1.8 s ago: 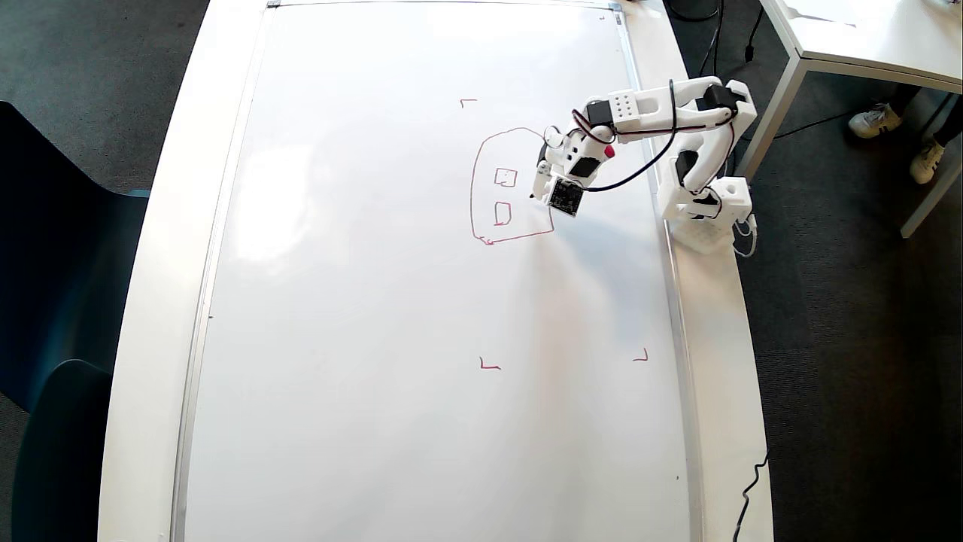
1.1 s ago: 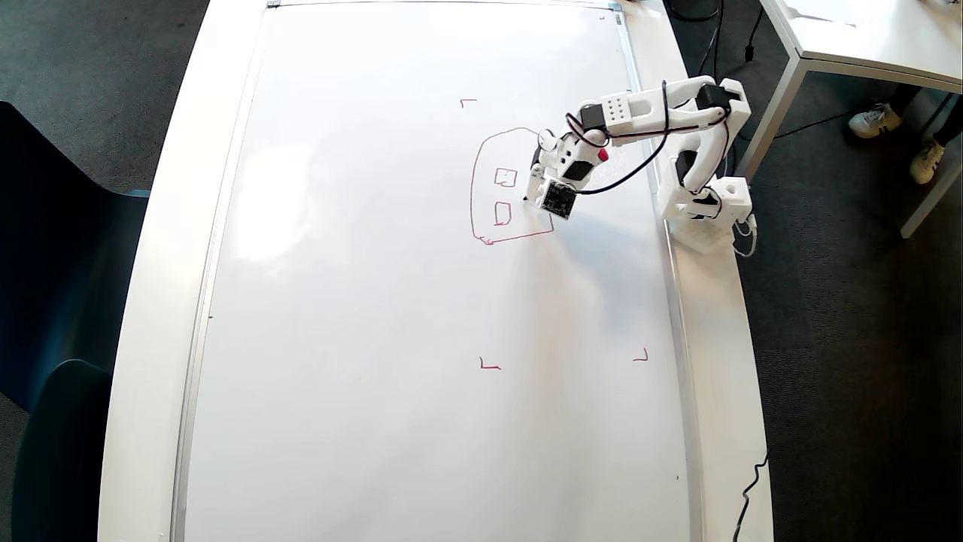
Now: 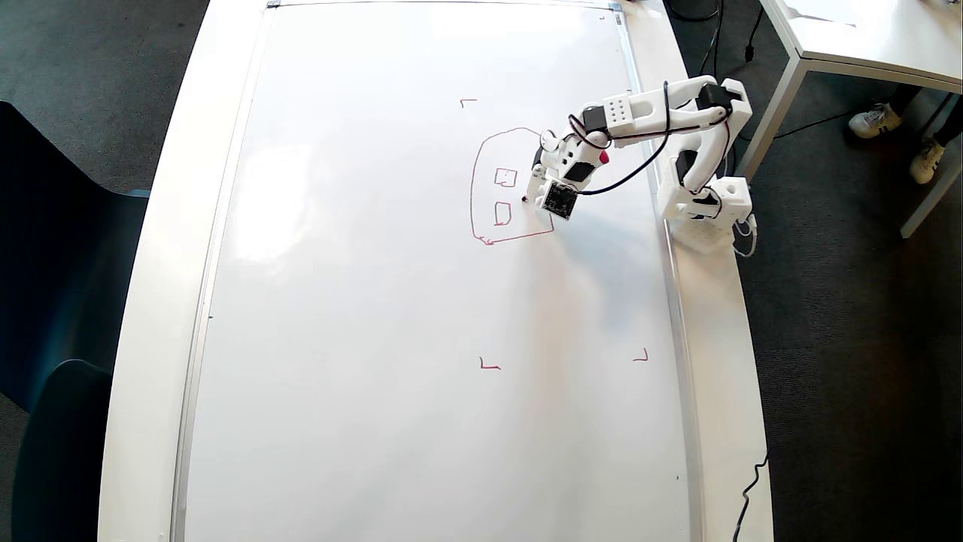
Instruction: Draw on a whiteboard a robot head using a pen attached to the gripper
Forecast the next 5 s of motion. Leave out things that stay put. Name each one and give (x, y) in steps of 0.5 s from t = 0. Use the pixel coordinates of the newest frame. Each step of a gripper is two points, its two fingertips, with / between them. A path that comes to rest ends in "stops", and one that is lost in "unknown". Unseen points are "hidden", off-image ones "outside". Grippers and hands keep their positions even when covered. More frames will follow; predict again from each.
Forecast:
red marker pen: (564, 179) (564, 172) (564, 169) (572, 170) (577, 175) (576, 181) (568, 179) (562, 173) (561, 163) (546, 150) (531, 157)
gripper: (526, 205)/(526, 205) (525, 198)/(525, 198) (527, 195)/(527, 195) (538, 195)/(538, 194) (542, 204)/(542, 204) (542, 211)/(542, 211) (532, 209)/(532, 209) (524, 202)/(524, 202) (523, 191)/(523, 191) (495, 178)/(495, 178) (472, 191)/(472, 191)

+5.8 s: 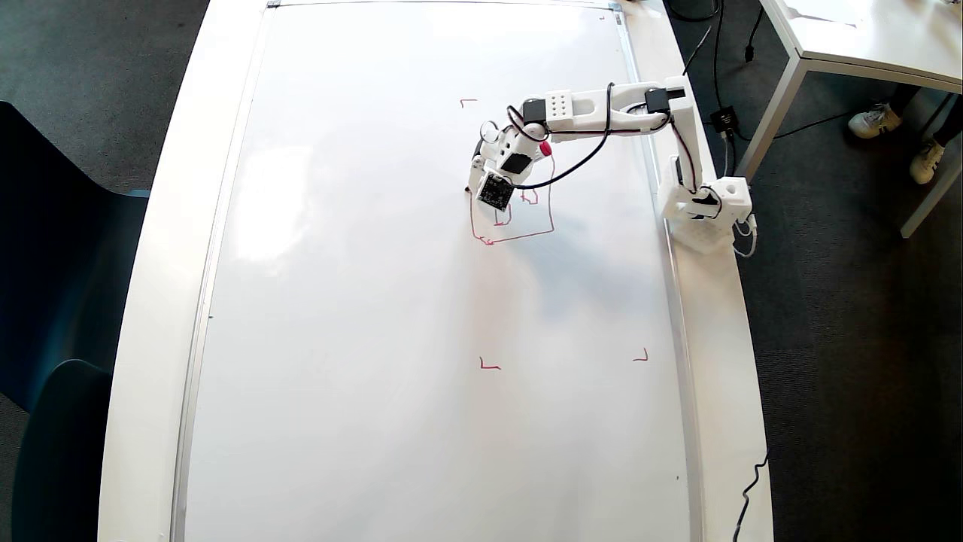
red marker pen: (507, 169) (504, 173) (501, 177) (498, 181) (492, 178) (489, 169) (490, 160) (498, 159) (509, 151) (520, 140) (549, 123)
gripper: (469, 197)/(469, 197) (464, 196)/(464, 196) (461, 203)/(461, 203) (461, 208)/(461, 208) (452, 208)/(452, 208) (451, 191)/(451, 190) (455, 183)/(455, 182) (465, 185)/(465, 184) (466, 200)/(466, 199) (463, 191)/(463, 191) (506, 148)/(506, 148)

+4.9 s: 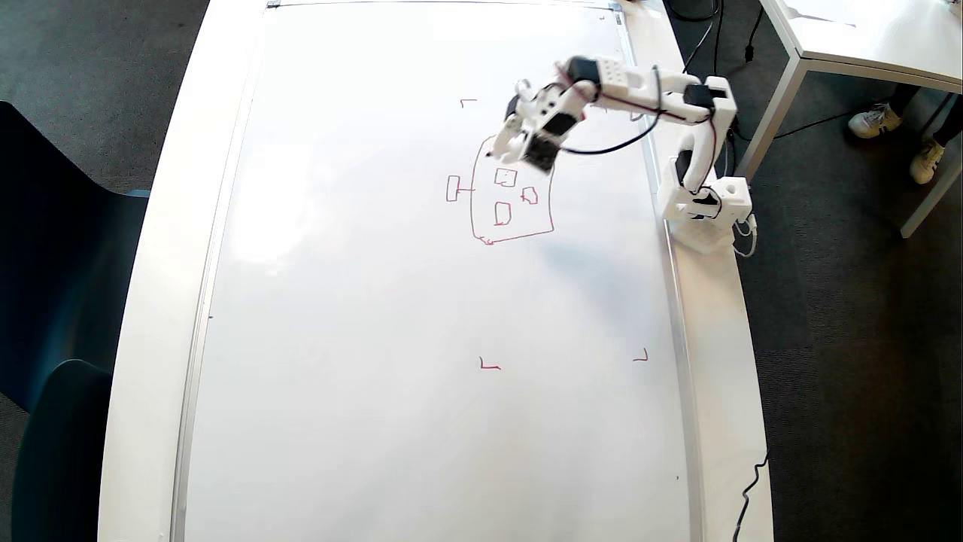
red marker pen: (530, 131) (624, 89) (724, 59) (763, 69) (769, 86) (683, 103) (653, 91) (703, 50) (715, 57) (728, 64) (736, 68)
gripper: (489, 162)/(489, 161) (588, 109)/(588, 109) (694, 66)/(694, 66) (754, 57)/(754, 56) (750, 73)/(750, 73) (648, 126)/(648, 125) (613, 95)/(613, 95) (742, 43)/(742, 43) (792, 60)/(792, 59) (783, 63)/(783, 63) (783, 63)/(783, 63)

